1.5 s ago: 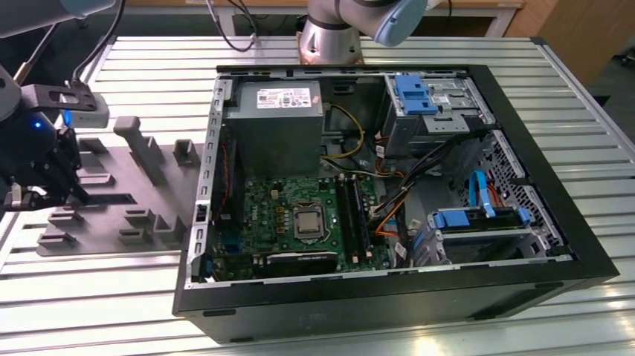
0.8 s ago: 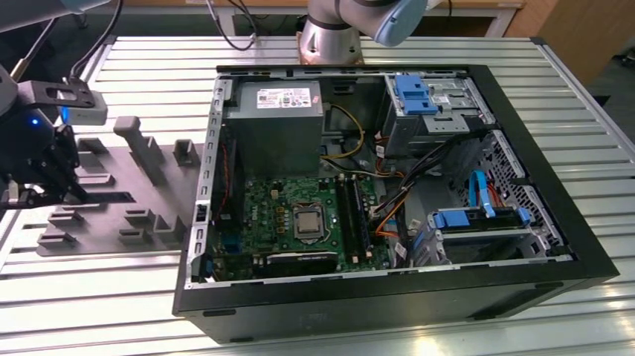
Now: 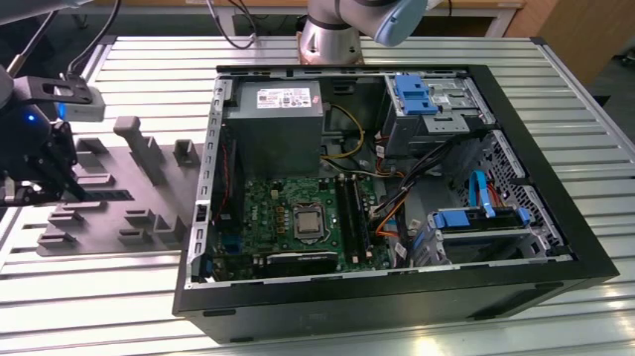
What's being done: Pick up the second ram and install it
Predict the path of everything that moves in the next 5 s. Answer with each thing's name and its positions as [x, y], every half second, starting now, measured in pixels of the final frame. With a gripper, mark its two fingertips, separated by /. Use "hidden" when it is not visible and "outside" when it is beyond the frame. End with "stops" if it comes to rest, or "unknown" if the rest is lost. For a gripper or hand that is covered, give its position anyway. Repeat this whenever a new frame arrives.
RAM stick: [78, 197] [77, 196] [76, 195] [75, 194] [74, 193] [73, 191] [71, 190] [70, 188] [67, 186] stops
gripper: [79, 199]/[78, 202] [78, 198]/[77, 200] [77, 197]/[76, 200] [76, 197]/[75, 200] [76, 197]/[74, 199] [74, 195]/[73, 197] [72, 193]/[71, 196] [70, 191]/[69, 194] [68, 190]/[67, 192] [66, 188]/[65, 190] [65, 186]/[64, 188]

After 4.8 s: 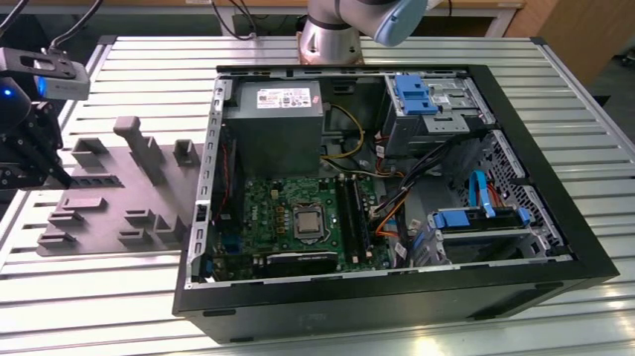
RAM stick: [65, 183] [63, 181] [62, 180] [61, 178] [60, 177] [58, 176] [57, 174] [55, 173] [53, 171] stops
gripper: [65, 186]/[64, 189] [64, 185]/[63, 187] [63, 184]/[61, 186] [61, 182]/[60, 184] [60, 181]/[58, 183] [58, 179]/[57, 182] [57, 178]/[56, 180] [56, 177]/[55, 179] [54, 174]/[53, 177] stops

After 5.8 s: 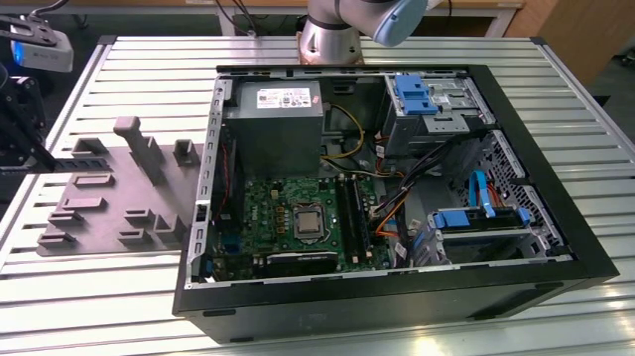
RAM stick: [48, 166] [46, 165] [45, 163] [44, 161] [42, 160] [41, 158] [39, 156] [37, 155] [36, 153] stops
gripper: [50, 170]/[48, 172] [48, 169]/[47, 171] [47, 167]/[46, 170] [46, 166]/[45, 169] [44, 165]/[43, 167] [43, 163]/[41, 165] [41, 161]/[39, 163] [39, 159]/[38, 161] [37, 157]/[36, 160] stops

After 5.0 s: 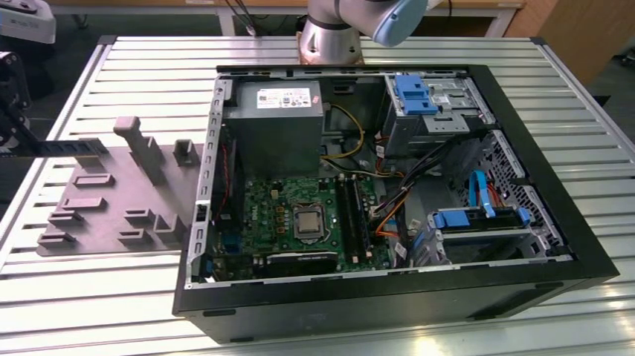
RAM stick: [33, 149] [31, 147] [29, 146] [28, 144] [26, 142] [24, 140] [22, 138] [20, 136] [19, 134] [17, 132] [16, 130]
gripper: [34, 154]/[33, 156] [33, 152]/[31, 154] [31, 150]/[29, 153] [30, 148]/[28, 151] [28, 147]/[26, 149] [26, 145]/[24, 147] [24, 143]/[23, 145] [23, 141]/[21, 144] [21, 139]/[19, 142] [19, 137]/[18, 140] [18, 135]/[16, 138]

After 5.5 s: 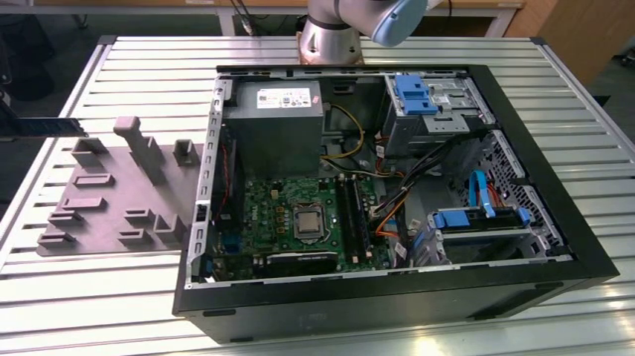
RAM stick: [14, 128] [12, 125] [10, 123] [8, 121] [6, 118] [5, 115] stops
gripper: [16, 133]/[14, 136] [14, 131]/[12, 133] [12, 129]/[10, 131] [10, 126]/[8, 129] [8, 124]/[6, 126] [6, 122]/[4, 124] [3, 119]/[1, 121] [1, 117]/outside [1, 116]/outside [5, 116]/[3, 119] [7, 116]/[5, 119]

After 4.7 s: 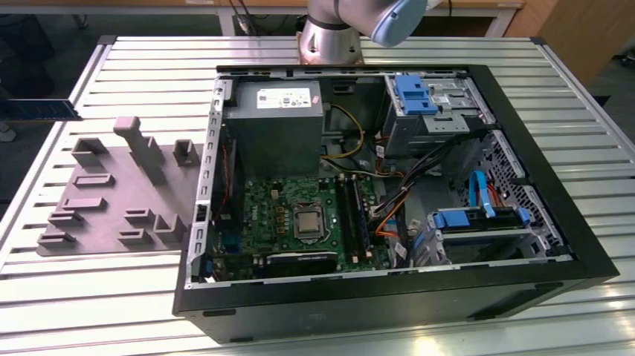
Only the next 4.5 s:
RAM stick: [5, 111] [7, 111] [9, 111] [11, 111] [12, 111] [14, 111] [16, 111] [17, 110] stops
gripper: [6, 116]/[4, 119] [8, 116]/[6, 119] [10, 116]/[8, 119] [11, 116]/[9, 119] [13, 116]/[11, 119] [14, 116]/[12, 119] [16, 116]/[14, 118] [18, 116]/[16, 118] stops

